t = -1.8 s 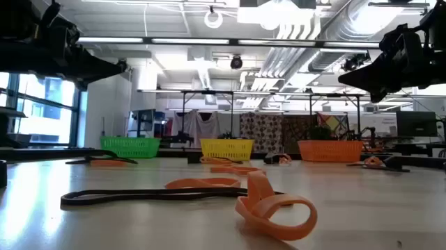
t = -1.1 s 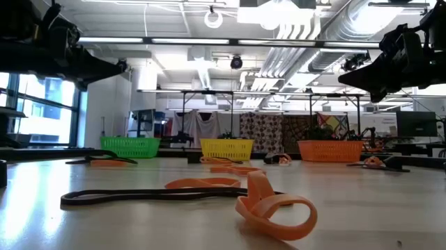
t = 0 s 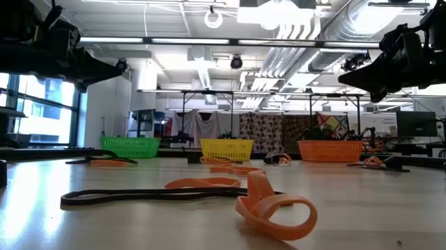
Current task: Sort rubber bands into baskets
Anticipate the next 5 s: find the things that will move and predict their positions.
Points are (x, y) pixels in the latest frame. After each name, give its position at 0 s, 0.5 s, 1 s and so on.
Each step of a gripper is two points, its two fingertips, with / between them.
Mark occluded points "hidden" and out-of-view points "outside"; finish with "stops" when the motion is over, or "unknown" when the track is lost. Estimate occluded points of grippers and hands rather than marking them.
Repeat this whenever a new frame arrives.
robot's right gripper: (340, 81)/(340, 81) (339, 78)/(339, 78) (341, 57)/(341, 57) (343, 59)/(343, 59) (332, 65)/(332, 65) (321, 64)/(321, 64) (357, 65)/(357, 65) outside outside outside outside

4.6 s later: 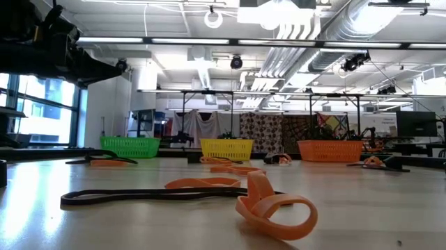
black rubber band: hidden hidden hidden hidden hidden hidden hidden hidden (309, 102) (255, 97) (251, 98)
robot's right gripper: outside outside outside outside outside outside outside outside (306, 110)/(306, 110) (261, 106)/(261, 106) (259, 107)/(259, 107)

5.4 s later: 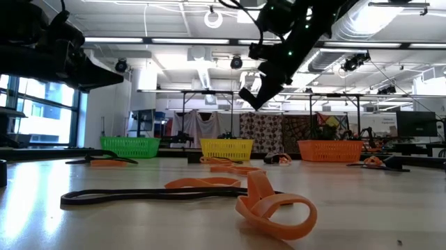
black rubber band: (249, 98) (240, 113) (231, 128) (235, 136) (238, 142) hidden hidden hidden hidden hidden hidden
robot's right gripper: (256, 106)/(256, 106) (237, 111)/(237, 111) (238, 132)/(238, 132) (243, 146)/(243, 146) (241, 146)/(241, 146) (237, 151)/(237, 151) (238, 154)/(238, 154) (239, 154)/(240, 154) (239, 151)/(240, 150) (217, 123)/(218, 123) (199, 114)/(199, 114)

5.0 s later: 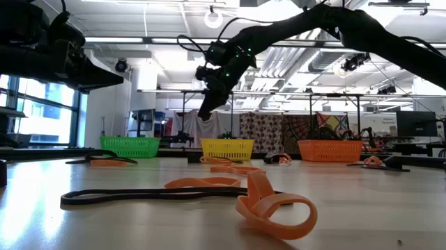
robot's left gripper: (122, 81)/(122, 81) (122, 81)/(122, 81) (122, 81)/(122, 81) (122, 81)/(122, 81) (122, 82)/(122, 82) (123, 85)/(123, 85) (123, 102)/(123, 102) (119, 99)/(119, 99) (110, 130)/(107, 130) (109, 148)/(107, 149) (109, 165)/(106, 167)
robot's right gripper: (199, 114)/(199, 114) (190, 112)/(190, 112) (175, 104)/(175, 104) (163, 96)/(163, 96) (159, 119)/(159, 119) (197, 115)/(197, 115) (230, 119)/(230, 119) (228, 117)/(228, 117) stops

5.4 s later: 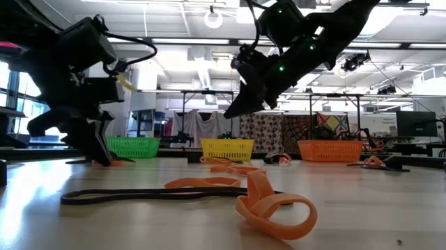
orange rubber band: (108, 163) (122, 143) (145, 114) (176, 84) (187, 79) (187, 84) (195, 83) (198, 85) (199, 84) (199, 84) (210, 82)
robot's left gripper: (102, 169)/(102, 169) (113, 144)/(113, 144) (156, 100)/(156, 100) (184, 69)/(184, 69) (202, 73)/(202, 73) (199, 77)/(199, 77) (200, 71)/(200, 71) (201, 72)/(201, 72) (205, 65)/(205, 65) (204, 64)/(204, 64) (205, 71)/(204, 67)
robot's right gripper: (226, 116)/(226, 116) (221, 109)/(222, 110) (207, 89)/(211, 92) (202, 74)/(205, 74) (205, 76)/(206, 76) (209, 82)/(209, 81) (208, 80)/(211, 77) (218, 69)/(221, 71) (213, 72)/(215, 73) (208, 71)/(209, 70) (209, 73)/(209, 73)

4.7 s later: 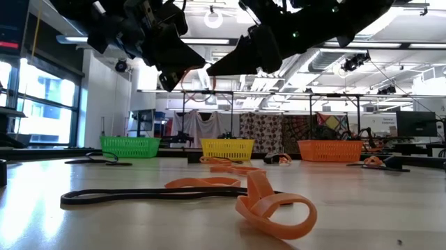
orange rubber band: (199, 84) (218, 81) (241, 108) (283, 118) (312, 128) (325, 142) hidden hidden hidden hidden hidden
robot's left gripper: (204, 64)/(204, 63) (207, 77)/(207, 74) (197, 76)/(196, 73) (185, 79)/(184, 75) stops
robot's right gripper: (209, 72)/(209, 72) (211, 76)/(211, 76) (237, 104)/(237, 104) (288, 113)/(288, 113) (317, 126)/(317, 126) (324, 141)/(324, 141) (329, 158)/(329, 158) (329, 159)/(331, 159) (318, 144)/(323, 143) (295, 112)/(295, 112) (302, 98)/(302, 98)

